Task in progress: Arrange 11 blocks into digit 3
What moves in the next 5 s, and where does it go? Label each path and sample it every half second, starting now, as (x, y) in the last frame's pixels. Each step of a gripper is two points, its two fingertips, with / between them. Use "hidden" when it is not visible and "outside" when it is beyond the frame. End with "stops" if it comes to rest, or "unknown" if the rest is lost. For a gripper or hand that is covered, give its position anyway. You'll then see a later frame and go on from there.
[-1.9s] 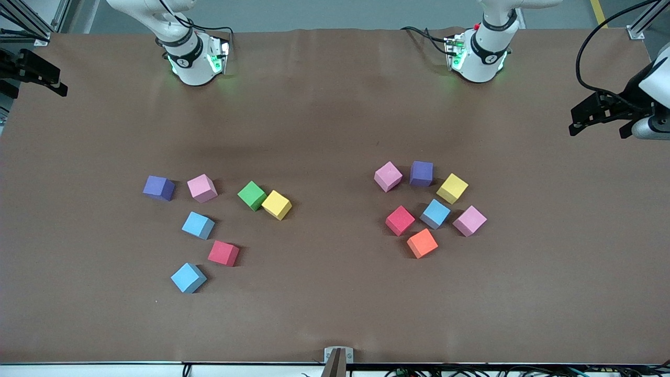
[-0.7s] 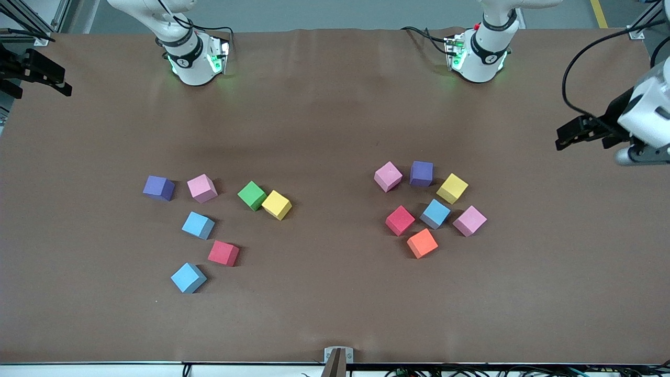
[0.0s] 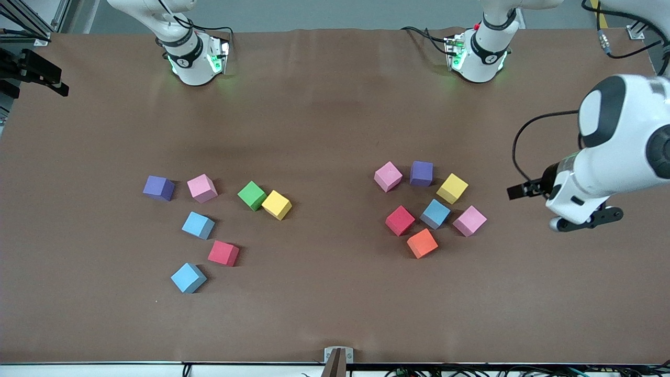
pink block: (470, 221) (470, 221) (470, 221) (470, 221) (470, 221) (470, 221) (470, 221) (469, 222) (462, 218) (419, 201) (372, 172)
robot's left gripper: (513, 193)/(548, 185) (490, 227)/(519, 212) (469, 233)/(491, 214) (465, 230)/(484, 210) (463, 229)/(481, 210) (462, 229)/(480, 209) (462, 229)/(479, 210) (462, 229)/(474, 216) (462, 231)/(471, 217) (416, 209)/(423, 193) (366, 177)/(369, 160)
robot's right gripper: (21, 95)/(67, 93) (18, 94)/(63, 93) (14, 106)/(58, 106) (33, 157)/(73, 158) (57, 165)/(92, 172) (111, 172)/(143, 184) (206, 188)/(232, 204) (250, 191)/(273, 209) (259, 194)/(281, 211) (264, 200)/(284, 216) (267, 198)/(288, 214)

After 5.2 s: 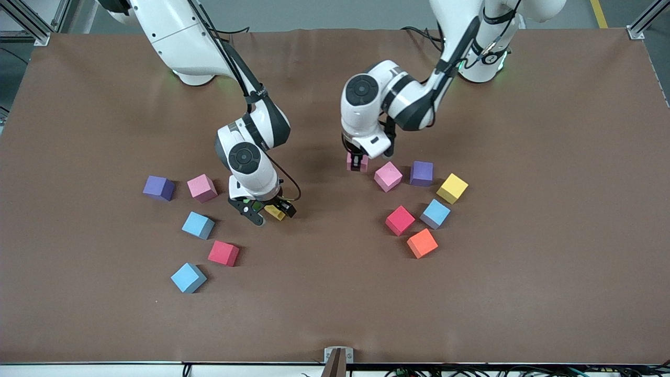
pink block: (357, 161) (335, 144) (329, 144) stops
yellow block: (276, 205) (277, 206) (273, 205) (264, 195) (254, 176) (256, 167) (268, 161) (281, 152) (299, 140) stops
robot's left gripper: (356, 167)/(358, 151) (333, 149)/(334, 134) (327, 149)/(328, 135) (324, 150)/(325, 136) (324, 151)/(326, 131) (330, 161)/(335, 136) (355, 185)/(365, 161) (370, 192)/(387, 171) (380, 198)/(398, 178) (384, 195)/(402, 176) (382, 186)/(399, 167)
robot's right gripper: (268, 198)/(288, 213) (271, 200)/(285, 212) (267, 200)/(279, 210) (259, 187)/(269, 201) (248, 165)/(255, 181) (251, 161)/(252, 178) (268, 153)/(267, 168) (286, 142)/(285, 157) (299, 130)/(299, 144) stops

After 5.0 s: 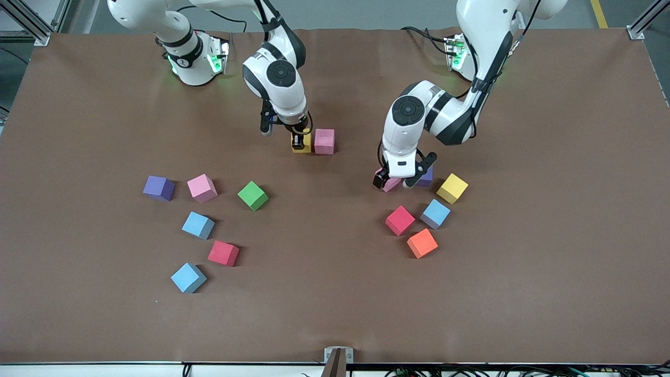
pink block: (388, 176) (388, 176) (387, 177) (382, 180) (363, 160) (355, 143) (353, 140) (346, 142) stops
robot's left gripper: (382, 186)/(399, 167) (381, 183)/(398, 165) (379, 187)/(394, 171) (378, 186)/(385, 173) (359, 163)/(361, 149) (355, 148)/(355, 135) (354, 146)/(353, 133) (345, 148)/(345, 135) (342, 150)/(342, 137) stops

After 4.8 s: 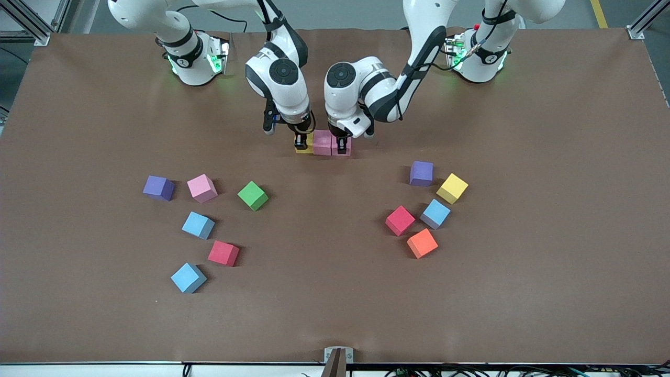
robot's left gripper: (341, 151)/(341, 138) (343, 154)/(342, 131) (345, 147)/(349, 123) (370, 156)/(383, 132) (406, 157)/(428, 138) (424, 159)/(452, 150) (417, 168)/(445, 166) (412, 174)/(439, 173) (410, 174)/(438, 173) (408, 175)/(435, 176) (408, 176)/(433, 177)

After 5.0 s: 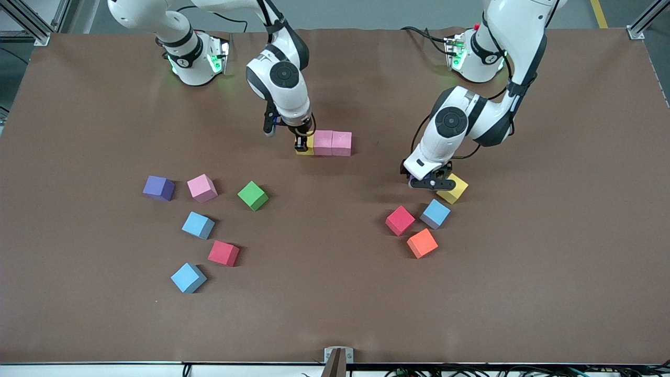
purple block: (421, 174) (421, 174) (417, 176) (412, 179) (405, 191) (403, 202) stops
robot's left gripper: (408, 176)/(433, 177) (412, 176)/(429, 177) (411, 179)/(426, 175) (408, 185)/(420, 174) (405, 199)/(410, 184) (403, 211)/(405, 195) stops

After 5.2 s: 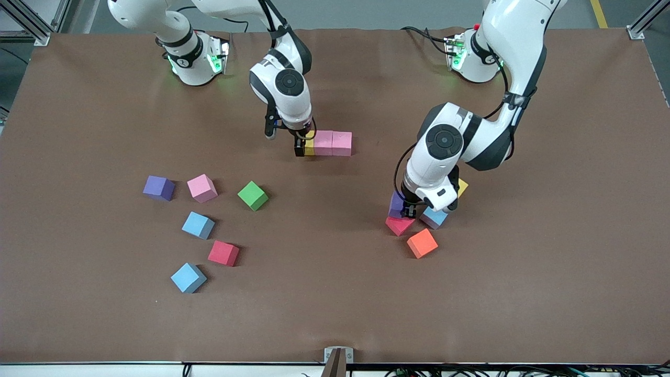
robot's right gripper: (303, 129)/(302, 153) (301, 131)/(300, 155) (300, 131)/(299, 155) (300, 130)/(299, 154) (299, 128)/(299, 152) (299, 124)/(299, 148) (287, 126)/(293, 151) (249, 158)/(262, 181) (221, 180)/(237, 202) (188, 204)/(206, 224) (175, 191)/(190, 212)

